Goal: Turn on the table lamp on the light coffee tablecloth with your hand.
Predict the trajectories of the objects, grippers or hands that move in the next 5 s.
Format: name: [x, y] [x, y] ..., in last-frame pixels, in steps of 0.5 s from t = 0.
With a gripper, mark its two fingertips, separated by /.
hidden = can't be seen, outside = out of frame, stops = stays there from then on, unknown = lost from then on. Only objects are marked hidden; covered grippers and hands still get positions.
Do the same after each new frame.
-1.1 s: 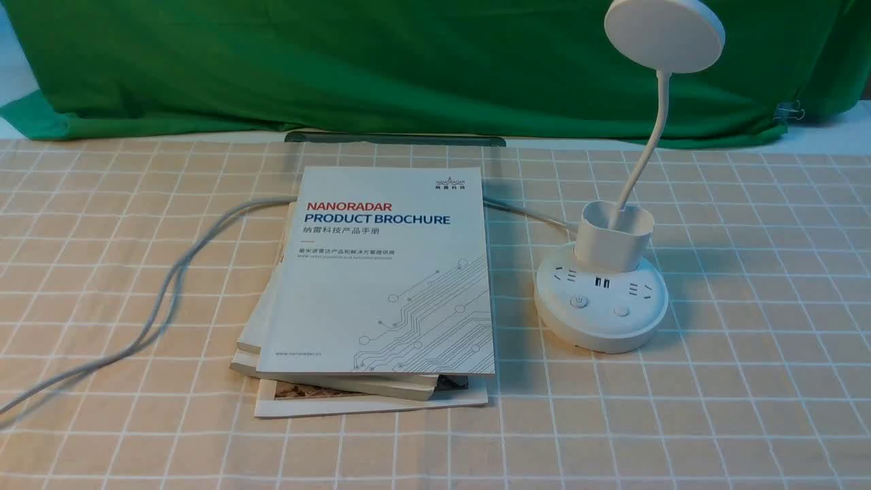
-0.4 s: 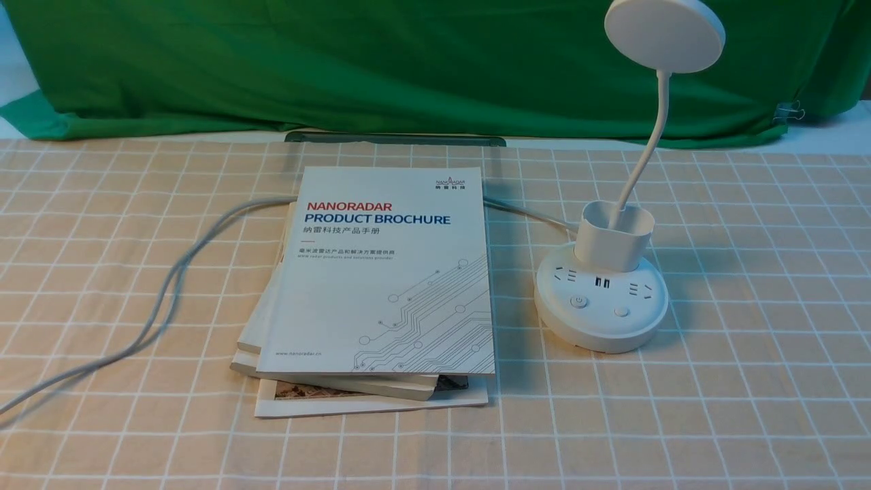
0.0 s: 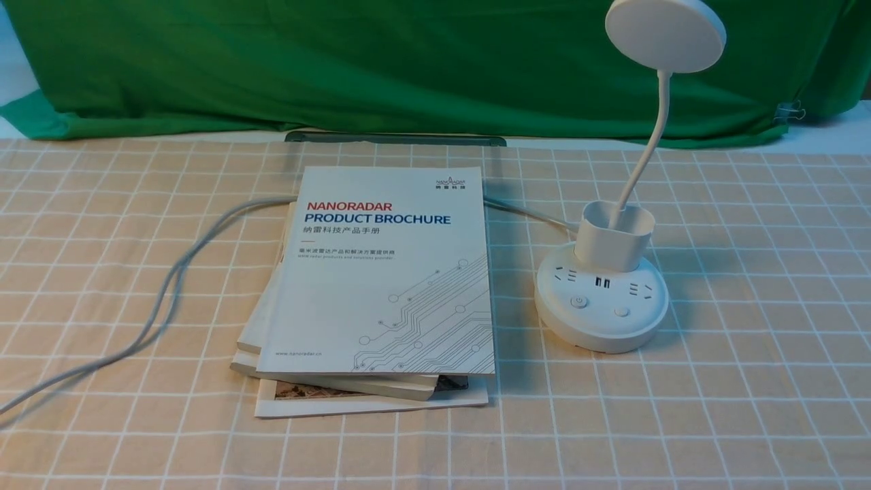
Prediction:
robot's right gripper: outside outside outside outside [697, 301]/[700, 299] [634, 310]/[636, 309] [626, 294]/[628, 292] [622, 305]/[625, 303] [622, 303]/[625, 302] [738, 231]/[742, 229] outside

